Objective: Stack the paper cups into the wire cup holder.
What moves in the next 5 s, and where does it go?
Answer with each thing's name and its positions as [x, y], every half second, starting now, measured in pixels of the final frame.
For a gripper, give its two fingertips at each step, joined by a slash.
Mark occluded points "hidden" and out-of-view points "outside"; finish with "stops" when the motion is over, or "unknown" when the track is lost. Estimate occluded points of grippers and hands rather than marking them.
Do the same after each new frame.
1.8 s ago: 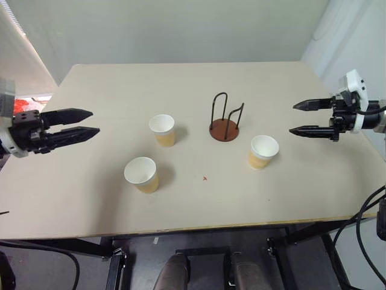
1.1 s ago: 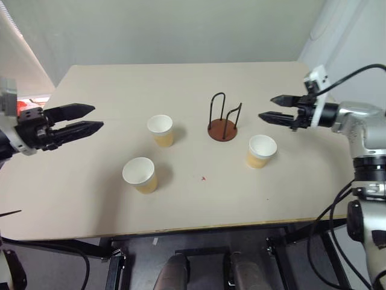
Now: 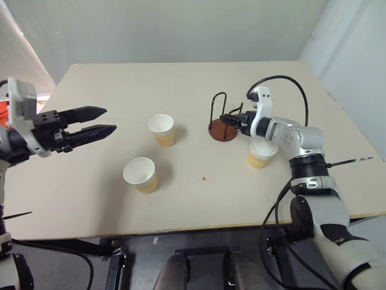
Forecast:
wire cup holder with wooden base: [226, 120] [223, 123] [205, 161] [202, 170] [201, 174] stops
yellow and white paper cup: [262, 152] [262, 152] [262, 152] [262, 152] [262, 152] [262, 152] [263, 152] [246, 125] [216, 127] [203, 147] [202, 159]
left gripper: [107, 111]/[117, 127] [111, 113]/[120, 129] [125, 143]/[128, 165] [129, 148]/[130, 171] [135, 141]/[135, 164] [141, 126]/[143, 149] [137, 132]/[139, 156] [136, 135]/[138, 159] [133, 136]/[135, 161] [134, 146]/[134, 170] [139, 161]/[136, 184]
right gripper: [224, 117]/[220, 117] [223, 117]/[221, 117] [210, 154]/[209, 157] [208, 164]/[207, 175] [235, 162]/[236, 190] [261, 143]/[261, 170] [262, 151]/[259, 166] [252, 126]/[242, 140] [224, 129]/[215, 143] [205, 136]/[200, 155] [196, 125]/[193, 152]

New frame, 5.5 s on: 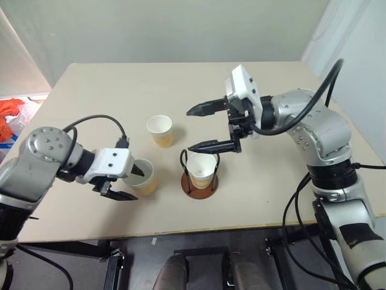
wire cup holder with wooden base: [201, 174] [201, 174] [201, 174] [207, 176] [213, 179] [214, 178] [213, 177] [216, 178] stops
yellow and white paper cup: [201, 170] [202, 170] [203, 169] [208, 172] [215, 174] [216, 174] [214, 173] [218, 174] stops
yellow and white paper cup: [141, 177] [159, 149] [181, 113] [200, 132] [212, 143] [217, 163] [215, 168] [219, 169] stops
yellow and white paper cup: [163, 130] [163, 130] [163, 130] [167, 131] [174, 132] [175, 132] [173, 131] [176, 131] [178, 131] [190, 136] [204, 142]
left gripper: [144, 176]/[138, 199] [155, 151]/[157, 170] [167, 114]/[180, 136] [191, 135]/[196, 150] [204, 149]/[204, 160] [216, 156]/[202, 167] [198, 119]/[185, 140] [186, 117]/[179, 138] [178, 130]/[175, 142] [186, 137]/[184, 147] [198, 143]/[197, 152]
right gripper: [186, 114]/[187, 149] [232, 125]/[231, 159] [285, 137]/[281, 171] [293, 138]/[285, 172] [291, 138]/[281, 173] [292, 139]/[280, 173] [284, 135]/[274, 168] [283, 134]/[273, 167] [288, 134]/[277, 167] [293, 135]/[281, 168] [298, 137]/[285, 169]

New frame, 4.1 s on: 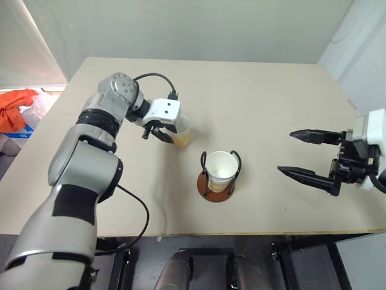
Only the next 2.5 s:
yellow and white paper cup: [178, 131] [193, 137] [207, 143] [219, 148] [218, 156] [217, 163]
left gripper: [177, 133]/[174, 143] [189, 138]/[186, 148] [201, 144]/[199, 153] [210, 149]/[209, 157] [172, 145]/[171, 160] [134, 141]/[134, 163]
right gripper: [289, 134]/[277, 167] [294, 136]/[282, 168] [299, 137]/[286, 170] [303, 139]/[289, 171] [298, 136]/[288, 166] [293, 132]/[287, 161]

